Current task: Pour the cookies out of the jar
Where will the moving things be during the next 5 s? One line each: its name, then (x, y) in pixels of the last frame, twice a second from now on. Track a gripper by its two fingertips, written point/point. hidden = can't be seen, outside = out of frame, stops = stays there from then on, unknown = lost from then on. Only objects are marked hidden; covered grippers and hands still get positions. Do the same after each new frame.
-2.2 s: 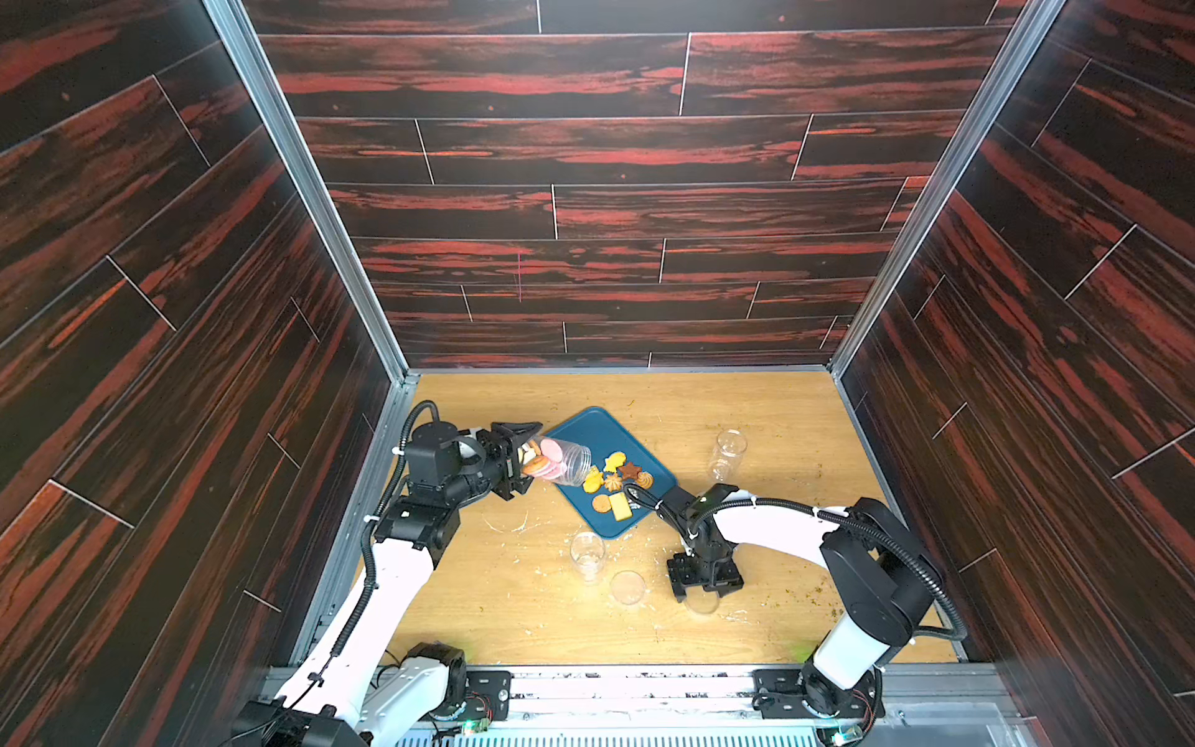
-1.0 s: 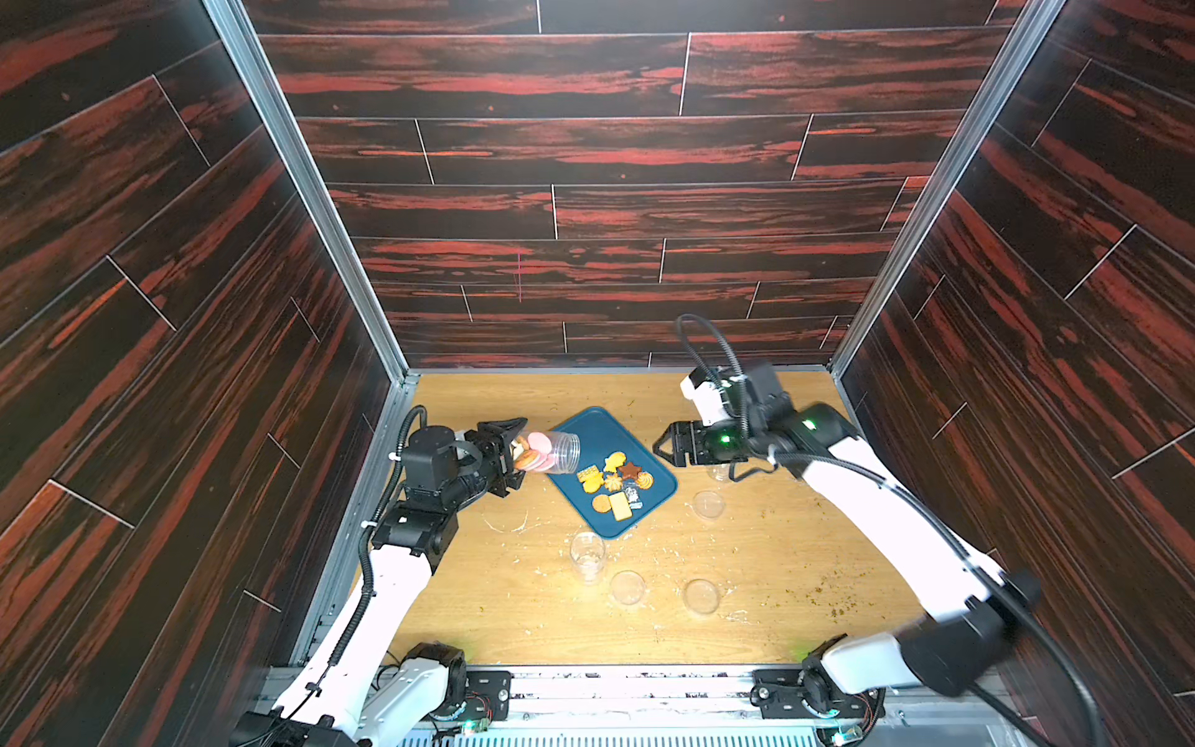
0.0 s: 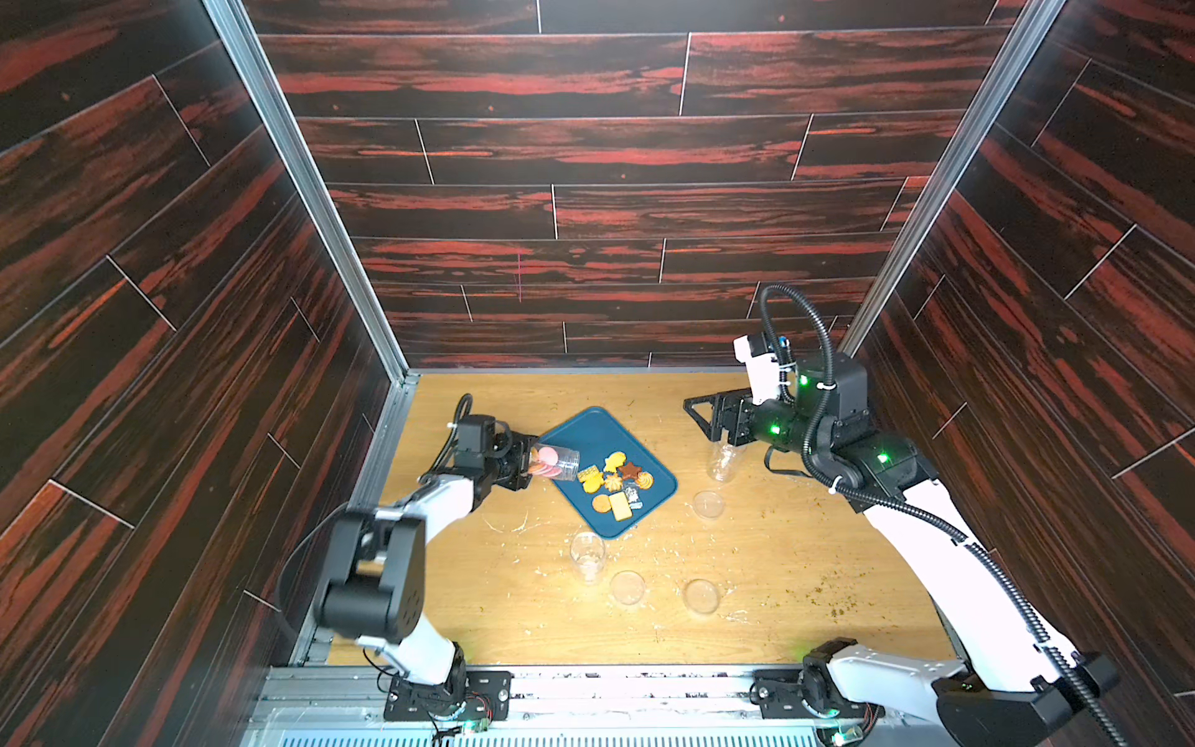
clear plastic jar: (551, 461) (551, 445) (548, 438) (556, 440) (566, 439) (569, 439) (573, 405) (557, 435) (558, 444) (576, 436) (571, 439)
assorted pink and orange cookies: (541, 459) (547, 444) (551, 439) (558, 442) (568, 443) (573, 440) (577, 405) (561, 437) (562, 448) (586, 460) (601, 504)
robot's left gripper: (534, 465)/(537, 437) (535, 440)/(543, 416) (530, 430)/(543, 408) (534, 430)/(554, 414) (552, 420)/(577, 410) (555, 444)/(565, 421) (567, 410)/(560, 385) (546, 436)/(555, 412) (546, 434)/(564, 416) (563, 413)/(587, 402) (557, 423)/(580, 411)
robot's right gripper: (694, 401)/(727, 395) (693, 411)/(727, 405) (691, 412)/(724, 406) (689, 413)/(722, 407) (688, 413)/(721, 408) (678, 423)/(709, 419) (677, 423)/(707, 420) (677, 424)/(707, 421) (676, 422)/(705, 419) (673, 419)/(701, 417) (667, 426)/(694, 426)

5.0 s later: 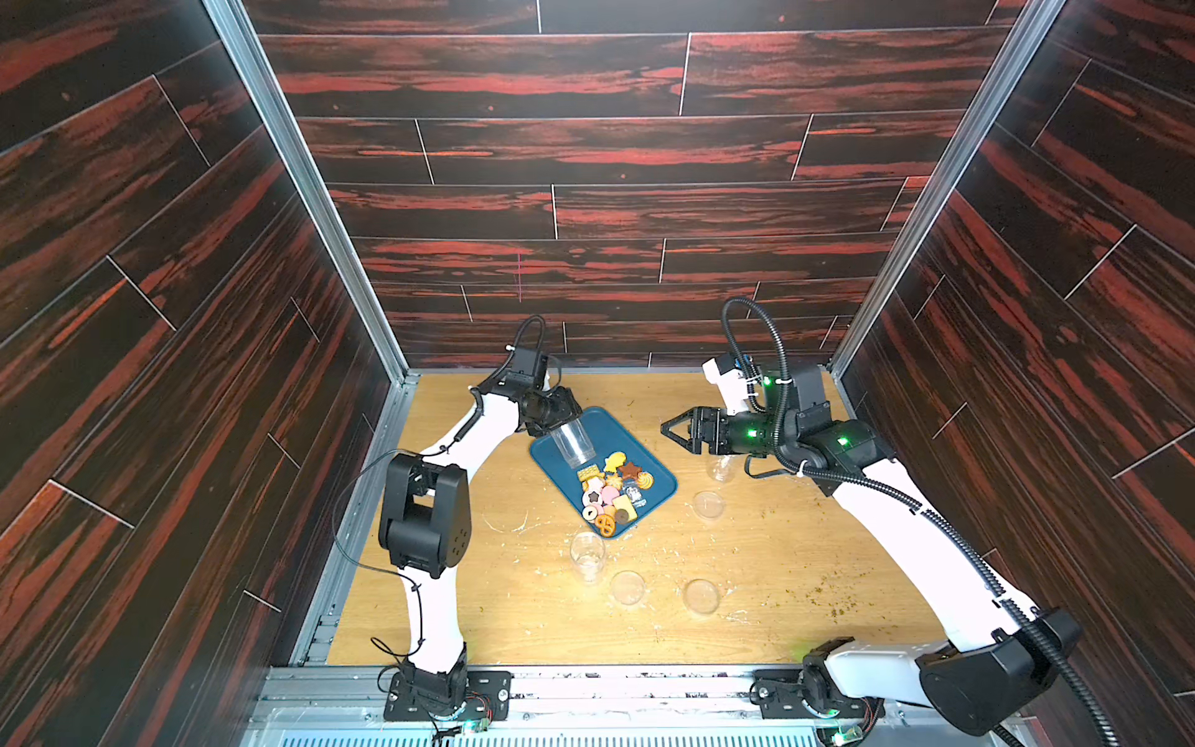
clear plastic jar: (571, 439) (556, 437) (564, 430) (568, 416) (572, 402) (586, 415) (594, 420) stops
robot's left gripper: (557, 423)/(580, 411) (543, 421)/(565, 407) (552, 427)/(562, 403) (564, 417)/(557, 391) (566, 397)/(553, 371) (587, 414)/(576, 388) (596, 418)/(585, 390) stops
robot's right gripper: (667, 426)/(694, 426) (667, 427)/(693, 428) (665, 429)/(691, 430) (662, 430)/(686, 430) (611, 431)/(636, 427) (603, 420)/(637, 417) (605, 418)/(638, 416) (604, 418)/(633, 417) stops

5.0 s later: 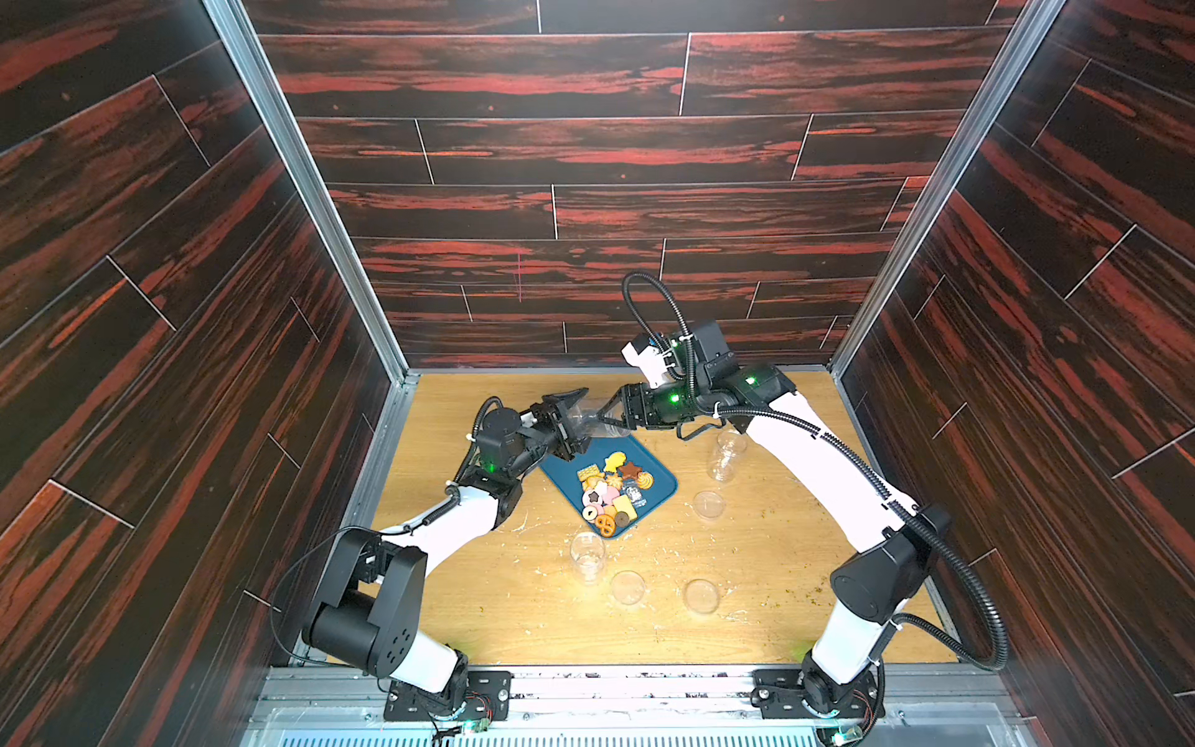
clear plastic jar: (596, 424) (601, 422) (606, 421) (628, 415) (659, 427) (695, 467) (731, 508) (755, 546) (757, 572) (752, 579) (748, 578)
robot's left gripper: (599, 419)/(588, 390) (601, 425)/(585, 383) (600, 428)/(584, 385) (562, 439)/(557, 393) (498, 432)/(535, 401) (492, 443)/(540, 425) (510, 443)/(555, 426) (505, 445)/(552, 432) (497, 452)/(545, 439) stops
robot's right gripper: (602, 413)/(626, 413) (603, 414)/(626, 414) (609, 410)/(632, 411) (646, 391)/(669, 396) (665, 412)/(692, 415) (710, 453)/(742, 456) (740, 509)/(776, 514) (743, 530)/(780, 534) (744, 564)/(782, 570) (738, 568)/(774, 575) (733, 565)/(769, 572)

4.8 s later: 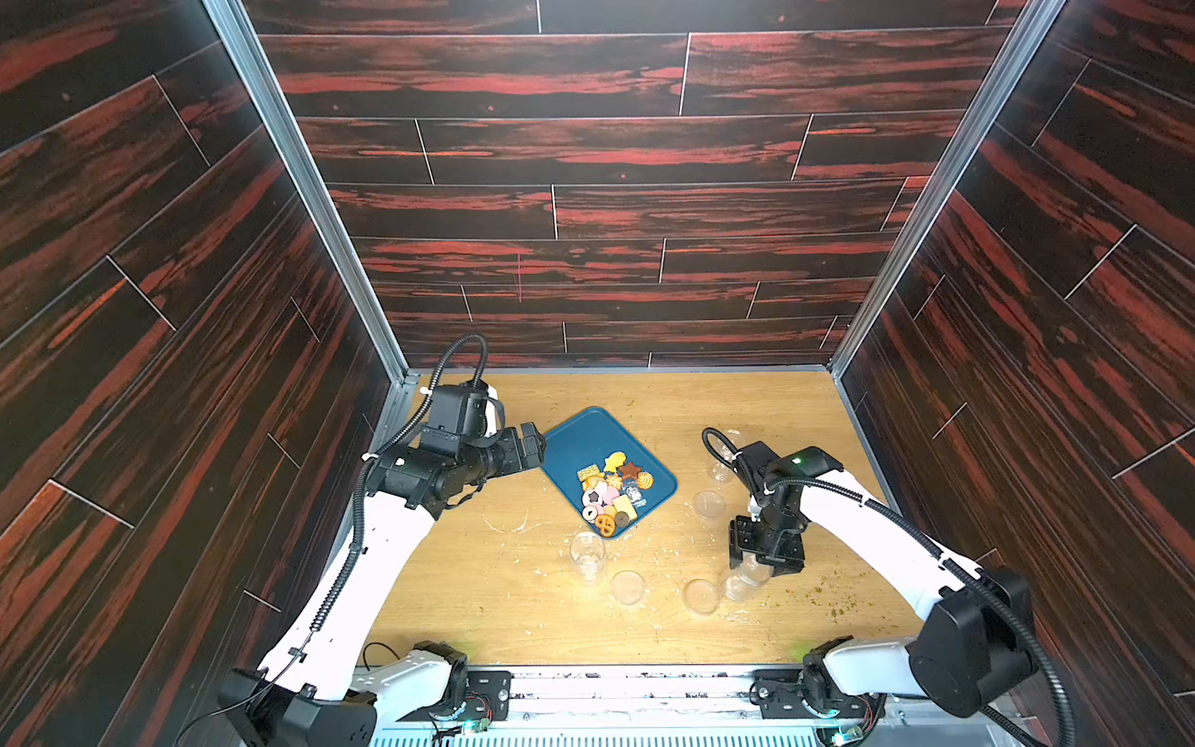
robot's left gripper: (496, 455)/(544, 443) (496, 455)/(544, 443) (496, 455)/(544, 442) (496, 455)/(544, 442) (495, 455)/(544, 442) (489, 456)/(539, 445) (478, 454)/(530, 444) (456, 450)/(512, 439) (434, 475)/(488, 459) (413, 491)/(466, 471) (394, 509)/(445, 482)
robot's right gripper: (734, 564)/(770, 571) (732, 568)/(770, 575) (730, 569)/(773, 576) (731, 564)/(777, 571) (733, 500)/(780, 509) (750, 394)/(798, 406) (769, 358)/(818, 371) (794, 335)/(849, 346) (801, 366)/(852, 375) (823, 373)/(869, 388) (849, 408)/(889, 431)

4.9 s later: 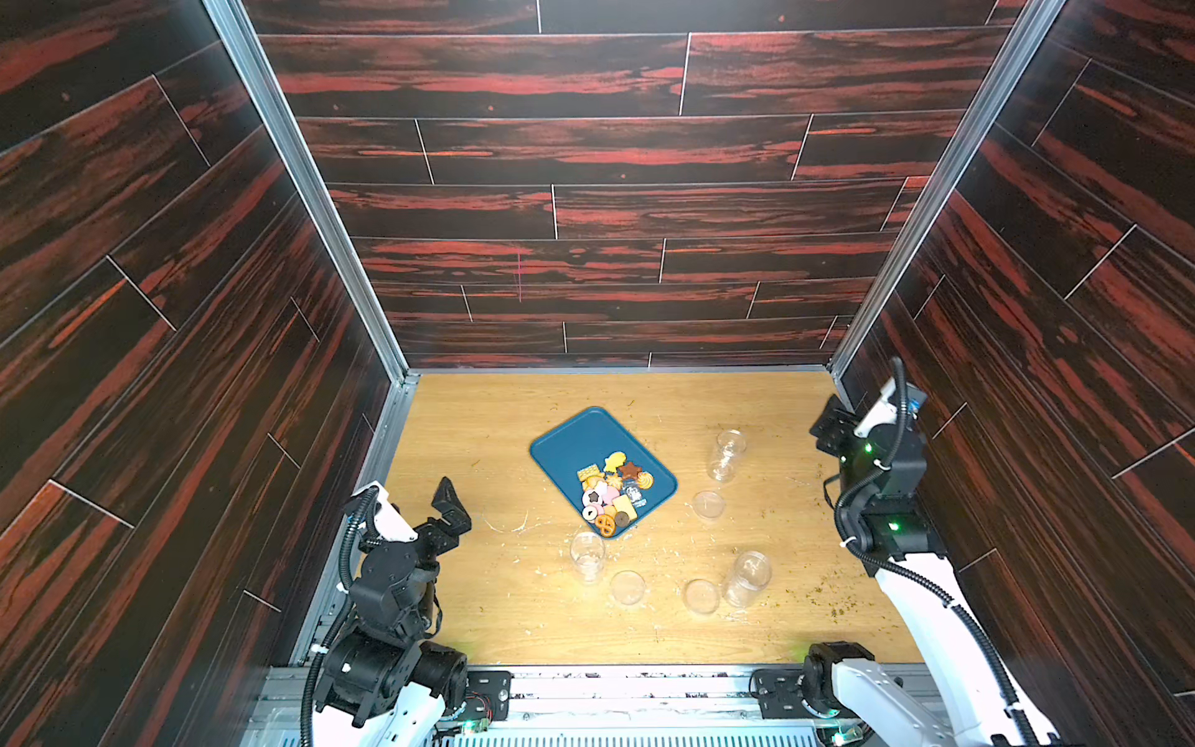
robot's left gripper: (396, 506)/(448, 481) (390, 519)/(440, 489) (389, 522)/(439, 492) (393, 531)/(442, 501) (393, 537)/(442, 507) (386, 543)/(438, 513) (393, 526)/(442, 498) (400, 506)/(446, 483) (415, 486)/(460, 468) (431, 481)/(476, 469) (432, 479)/(477, 467)
robot's right gripper: (845, 400)/(887, 421) (848, 426)/(884, 451) (843, 436)/(879, 461) (837, 450)/(871, 475) (830, 466)/(862, 490) (822, 463)/(853, 484) (813, 460)/(845, 477) (812, 455)/(845, 471) (810, 451)/(843, 467) (808, 451)/(841, 466) (795, 462)/(831, 473)

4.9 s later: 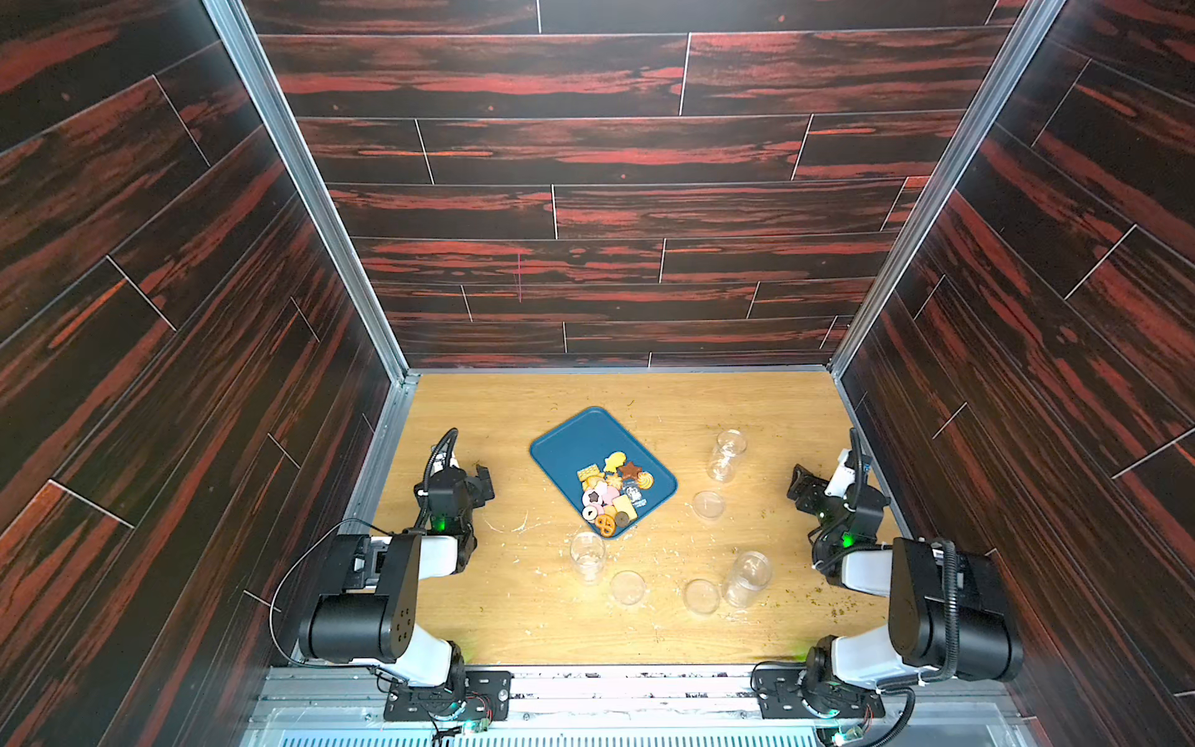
robot's right gripper: (802, 466)/(835, 478) (781, 458)/(820, 463) stops

